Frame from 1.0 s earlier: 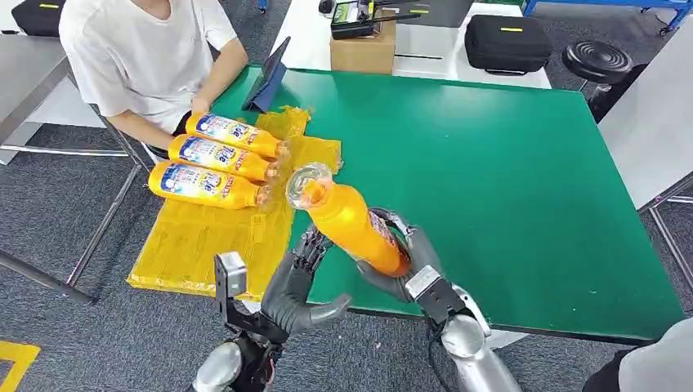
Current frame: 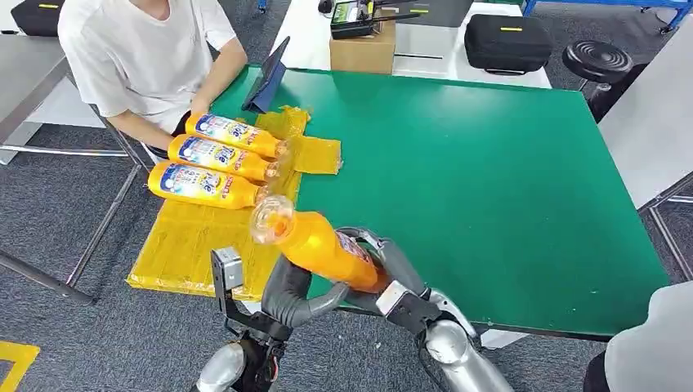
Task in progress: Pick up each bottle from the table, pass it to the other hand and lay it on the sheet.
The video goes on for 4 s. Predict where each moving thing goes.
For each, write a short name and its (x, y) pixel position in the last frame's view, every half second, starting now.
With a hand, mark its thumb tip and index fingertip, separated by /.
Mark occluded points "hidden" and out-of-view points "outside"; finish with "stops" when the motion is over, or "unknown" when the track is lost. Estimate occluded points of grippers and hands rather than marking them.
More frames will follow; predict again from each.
orange detergent bottle: (319, 249) (309, 250) (298, 249) (285, 241) (269, 234) (253, 228) stops
left robot hand: (346, 286)/(318, 221) (335, 269)/(308, 209) (320, 259)/(291, 215) (303, 248)/(272, 211) (288, 246)/(272, 208) (273, 245)/(272, 206) (279, 249)/(281, 197) (307, 252)/(304, 191) (287, 244)/(262, 187)
right robot hand: (343, 295)/(339, 231) (329, 297)/(325, 232) (322, 309)/(326, 224) (347, 321)/(377, 216) (390, 331)/(416, 221) (432, 342)/(455, 226) (452, 334)/(472, 223) (457, 327)/(481, 219) (465, 301)/(509, 236)
bystander's hand: outside outside outside outside outside (557, 227)/(509, 256) (639, 193)/(559, 220) outside outside

